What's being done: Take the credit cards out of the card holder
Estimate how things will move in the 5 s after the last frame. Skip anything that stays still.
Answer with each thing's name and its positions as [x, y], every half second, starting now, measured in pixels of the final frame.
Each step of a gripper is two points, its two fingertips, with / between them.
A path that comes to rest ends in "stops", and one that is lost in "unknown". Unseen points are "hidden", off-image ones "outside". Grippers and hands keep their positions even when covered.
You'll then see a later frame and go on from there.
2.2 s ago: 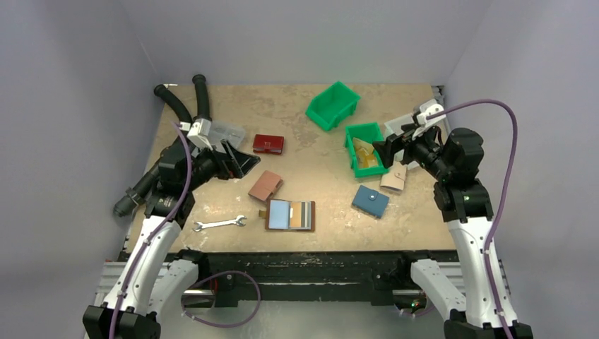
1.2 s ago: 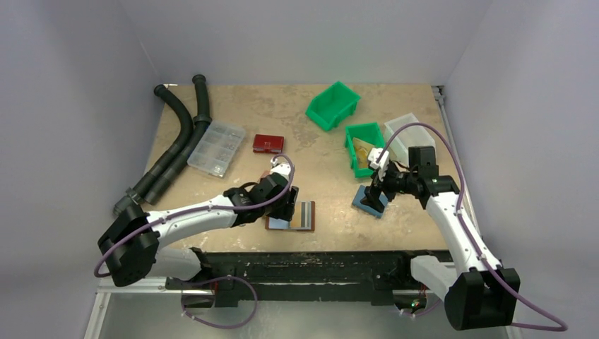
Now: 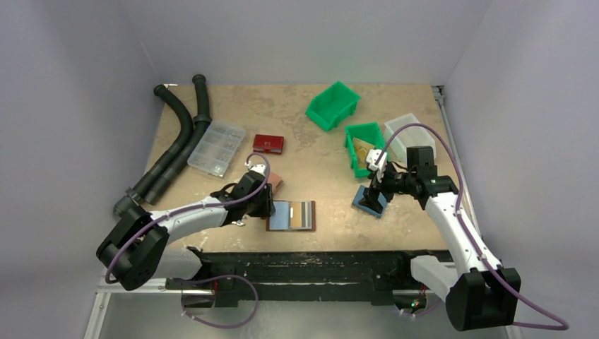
dark brown card holder with blue and tan cards: [291, 215] [308, 213] [311, 155] stops
pinkish-brown card holder: [266, 186] [266, 186] [266, 186] [266, 186] hidden hidden hidden [272, 183] hidden hidden [319, 204]
left gripper: [272, 204]/[270, 216] [286, 200]/[283, 207] [292, 148]/[289, 154] [282, 139]/[280, 154] [276, 158]/[277, 185] [267, 172]/[273, 209] [271, 173]/[277, 215] [274, 175]/[278, 215] [285, 187]/[289, 211] [303, 196]/[302, 212] [311, 201]/[308, 214]

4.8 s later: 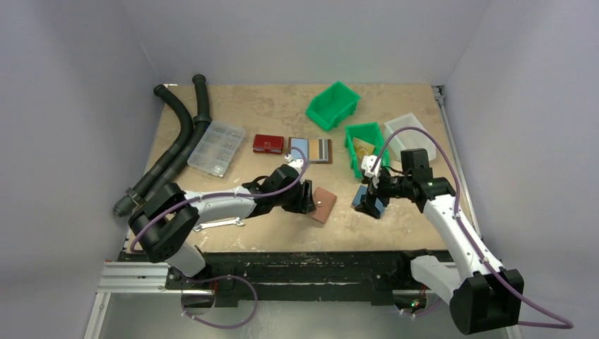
left gripper: [313, 201]/[309, 213] [309, 201]/[306, 215] [311, 201]/[309, 217] [301, 191]/[317, 219] [289, 181]/[323, 221] [294, 181]/[325, 219] [306, 182]/[331, 215] [309, 185]/[330, 213] [307, 186]/[325, 211] [297, 183]/[319, 212] [304, 180]/[324, 209]
right gripper: [356, 208]/[377, 217] [343, 199]/[365, 206] [333, 193]/[353, 197] [329, 192]/[346, 194] stops

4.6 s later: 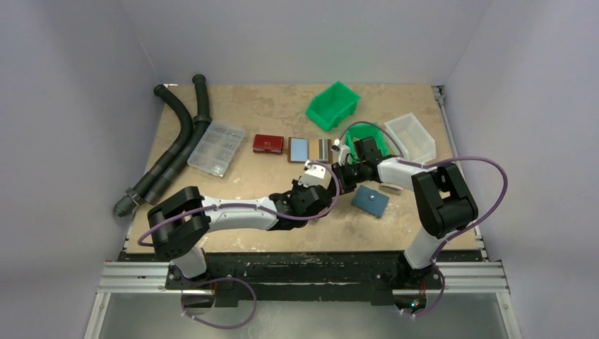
pinkish-brown card holder: [316, 204] hidden hidden hidden hidden hidden hidden hidden [302, 203] stops
left gripper: [295, 183]/[317, 213] [306, 179]/[326, 208] [308, 183]/[324, 207] [299, 181]/[317, 206] [291, 182]/[311, 207] [296, 186]/[313, 210] [293, 177]/[314, 211] [295, 176]/[313, 206] [298, 175]/[312, 203] [299, 179]/[312, 203] [299, 181]/[312, 202]
right gripper: [329, 191]/[342, 193] [329, 191]/[342, 193] [329, 192]/[342, 194] [329, 194]/[340, 196] [327, 194]/[340, 195] [325, 198]/[338, 199] [324, 199]/[337, 199] [322, 198]/[335, 199] [316, 197]/[329, 198] stops

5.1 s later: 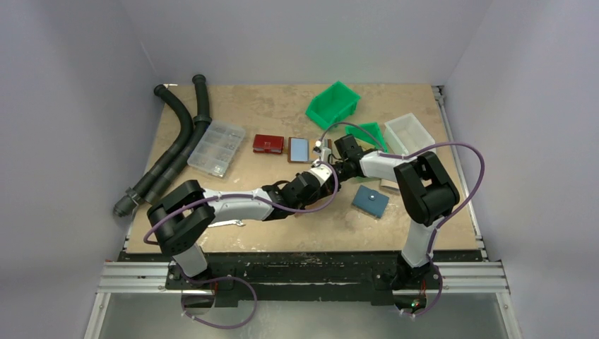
pinkish-brown card holder: [300, 200] hidden hidden [290, 201] [289, 201] [285, 199] hidden hidden hidden [285, 197] [285, 195]
left gripper: [299, 181]/[312, 201] [296, 174]/[313, 200] [285, 172]/[302, 200] [288, 201]/[294, 210] [261, 174]/[288, 206] [260, 192]/[256, 202] [268, 195]/[262, 204] [271, 195]/[265, 205] [271, 195]/[266, 205] [276, 194]/[269, 202] [278, 192]/[272, 200]
right gripper: [313, 195]/[325, 197] [312, 194]/[324, 196] [314, 197]/[327, 194] [319, 196]/[338, 192] [321, 188]/[327, 214] [292, 184]/[307, 216] [280, 190]/[293, 217] [275, 195]/[286, 218] [274, 196]/[285, 218] [279, 198]/[288, 218] [281, 196]/[289, 214]

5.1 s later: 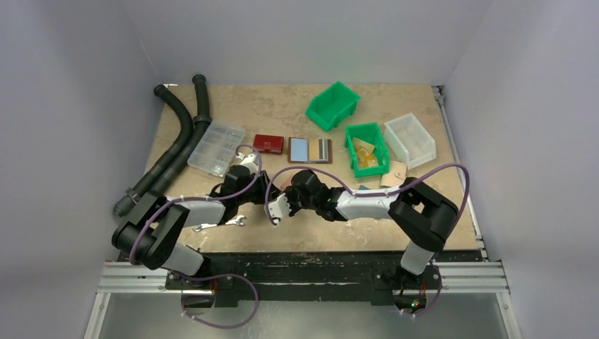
pinkish-brown card holder: [285, 194] hidden hidden hidden hidden hidden [294, 189] stops
left gripper: [279, 191]/[272, 199] [279, 188]/[272, 199] [278, 187]/[272, 199] [280, 187]/[274, 198] [283, 186]/[276, 196] [283, 186]/[277, 196] [284, 187]/[277, 196] [289, 189]/[281, 199] [297, 186]/[294, 199] stops
right gripper: [282, 195]/[289, 213] [277, 189]/[284, 210] [279, 184]/[288, 207] [279, 187]/[289, 210] [282, 187]/[290, 206] [285, 182]/[291, 204] [293, 176]/[298, 197] [310, 171]/[320, 178] [311, 173]/[324, 175] stops

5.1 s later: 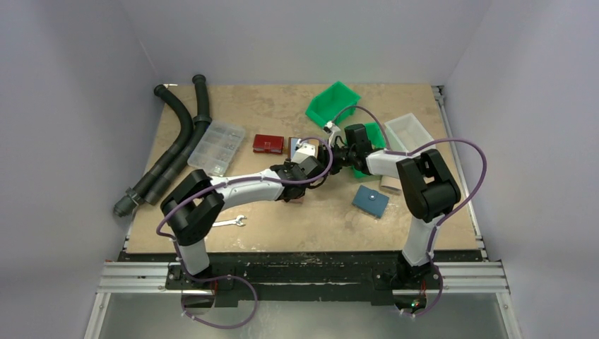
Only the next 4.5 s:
pinkish-brown card holder: [294, 188] [294, 188] [293, 188] [292, 186] [290, 188] [286, 194] [288, 197] [291, 200] [294, 202] [297, 203]
left gripper: [296, 186]/[296, 199] [296, 186]/[296, 199] [294, 186]/[294, 197] [291, 186]/[291, 194] [285, 188]/[284, 195] [279, 192]/[277, 199] [280, 194]/[275, 201] [274, 196]/[270, 203] [268, 197]/[264, 206] [265, 195]/[261, 204]
right gripper: [314, 170]/[325, 174] [314, 170]/[325, 174] [312, 173]/[324, 176] [305, 178]/[321, 179] [301, 181]/[319, 180] [303, 171]/[312, 179] [311, 162]/[309, 181] [318, 165]/[316, 186] [325, 169]/[322, 190] [328, 170]/[326, 192]

